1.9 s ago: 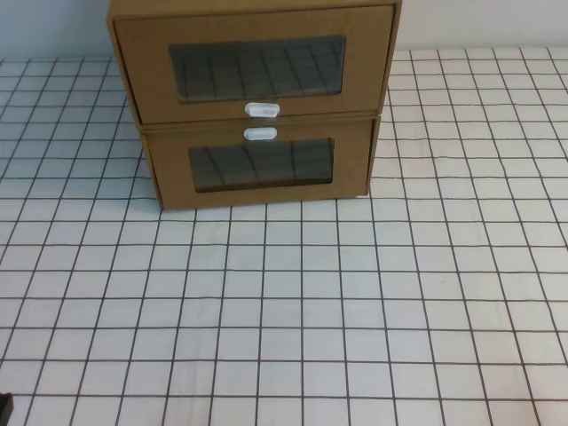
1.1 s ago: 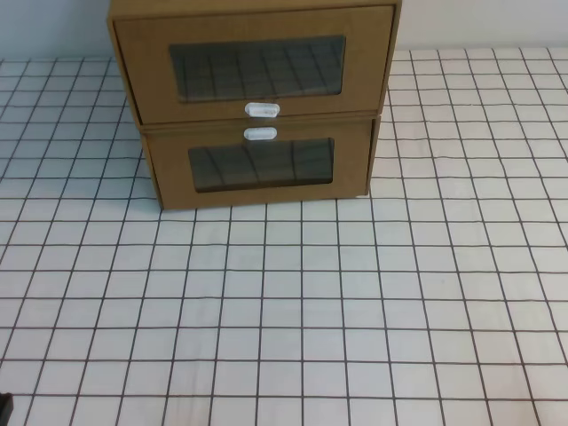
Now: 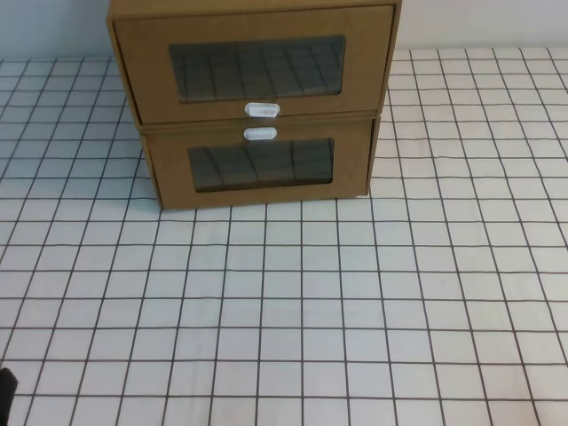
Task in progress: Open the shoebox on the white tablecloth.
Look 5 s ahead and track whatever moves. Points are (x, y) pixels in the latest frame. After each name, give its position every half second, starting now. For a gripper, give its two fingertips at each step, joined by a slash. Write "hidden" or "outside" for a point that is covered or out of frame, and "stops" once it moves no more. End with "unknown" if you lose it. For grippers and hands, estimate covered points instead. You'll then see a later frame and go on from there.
brown shoebox drawer with window: (257, 64) (257, 64) (257, 64) (257, 64) (257, 64) (257, 64) (257, 64) (258, 66) (259, 71) (260, 75) (260, 75)
right gripper: outside outside outside outside outside outside outside outside (312, 203)/(315, 220) (268, 198)/(271, 214) (283, 135)/(284, 153)

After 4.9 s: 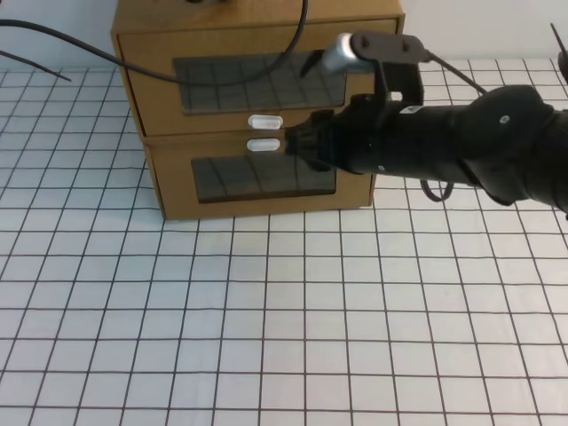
right gripper: (287, 133)/(288, 151) (267, 143)/(269, 163) (247, 153)/(250, 175) (228, 193)/(230, 213) (316, 174)/(310, 205) (327, 130)/(317, 172) (277, 114)/(266, 160) (274, 113)/(264, 153) (271, 111)/(263, 146) (272, 113)/(264, 143) (268, 112)/(264, 136)

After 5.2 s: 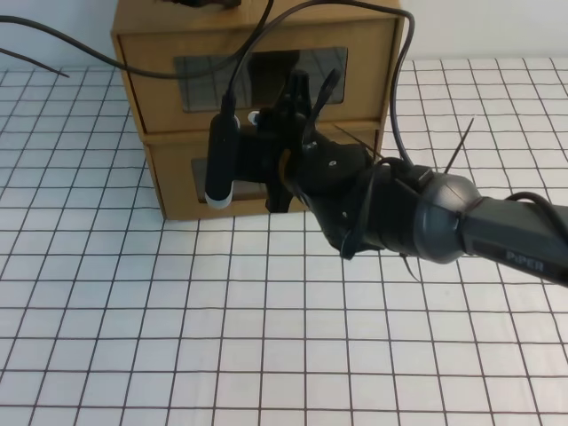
brown shoebox drawer with window: (261, 75) (262, 75) (267, 76) (268, 78) (267, 78) (268, 84) stops
right gripper: (267, 112)/(264, 133) (267, 112)/(265, 129) (272, 120)/(271, 136) (283, 130)/(279, 147) (293, 136)/(288, 156) (284, 134)/(279, 154) (277, 131)/(272, 151) (276, 125)/(271, 144) (273, 122)/(270, 139) (271, 119)/(269, 134) (272, 130)/(271, 145)

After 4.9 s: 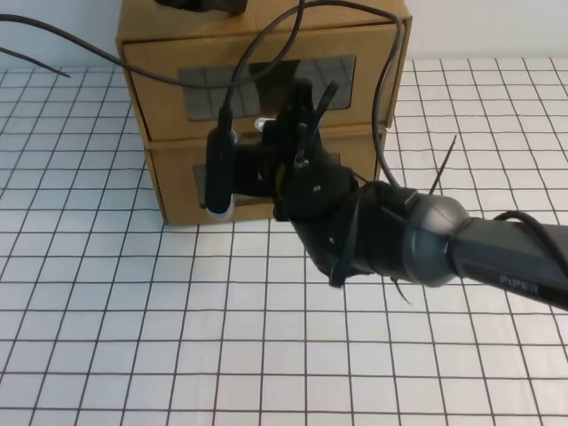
brown shoebox drawer with window: (264, 82) (270, 101) (276, 120) (278, 128) stops
left gripper: (245, 3)/(242, 12) outside outside outside outside outside (10, 334)/(27, 341) (43, 368)/(58, 376) (66, 392)/(79, 401) stops
right gripper: (270, 121)/(269, 135) (282, 169)/(279, 186) (294, 218)/(290, 238) outside outside outside outside outside outside outside outside

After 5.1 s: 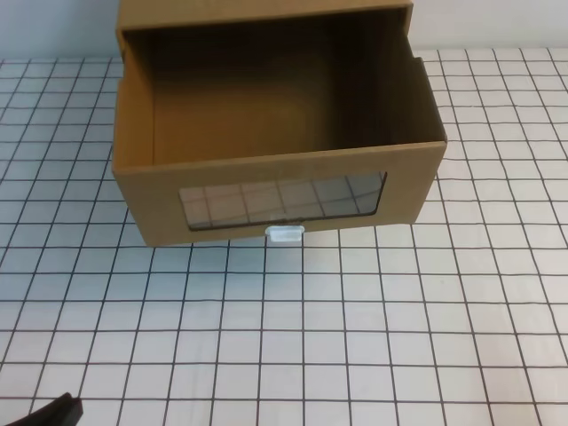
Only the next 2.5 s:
left gripper: (67, 393)/(81, 402) (67, 393)/(81, 402) (57, 385)/(70, 393) (42, 372)/(55, 380) outside outside

